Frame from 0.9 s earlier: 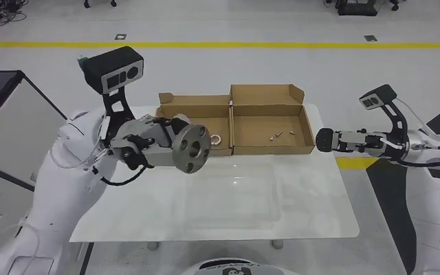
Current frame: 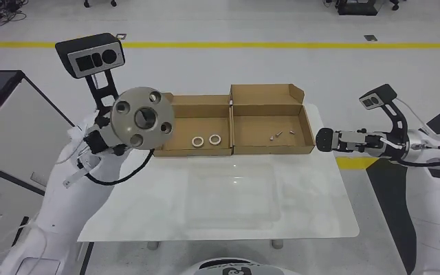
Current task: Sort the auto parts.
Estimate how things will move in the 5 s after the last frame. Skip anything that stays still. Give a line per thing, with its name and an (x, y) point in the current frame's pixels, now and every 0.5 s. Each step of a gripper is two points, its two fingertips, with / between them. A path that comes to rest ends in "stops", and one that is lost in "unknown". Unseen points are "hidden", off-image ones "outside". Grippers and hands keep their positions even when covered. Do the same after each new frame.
metal flanged hub: (142, 119) (84, 96) (154, 108) (81, 93) (159, 107) (120, 99) (150, 101) (205, 107) (213, 109) (211, 114) (201, 121)
robot's left gripper: (160, 116)/(139, 126) (109, 94)/(80, 103) (170, 106)/(152, 114) (106, 90)/(77, 99) (175, 104)/(157, 113) (136, 96)/(112, 104) (157, 94)/(137, 101) (222, 108)/(218, 111) (219, 108)/(221, 110) (205, 115)/(209, 117) (197, 120)/(202, 121)

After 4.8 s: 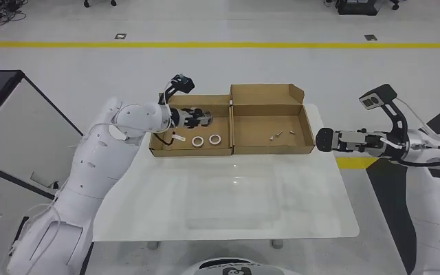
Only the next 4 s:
metal flanged hub: (206, 118) (193, 125) (180, 131) (178, 137) (177, 140) (177, 141) (177, 141) (177, 141) hidden
robot's left gripper: (202, 118)/(206, 120) (186, 125)/(191, 127) (175, 131)/(180, 132) (173, 136)/(177, 138) (172, 139)/(177, 141) (162, 132)/(188, 142) (178, 114)/(204, 125) (200, 108)/(221, 123) (201, 122)/(214, 144)

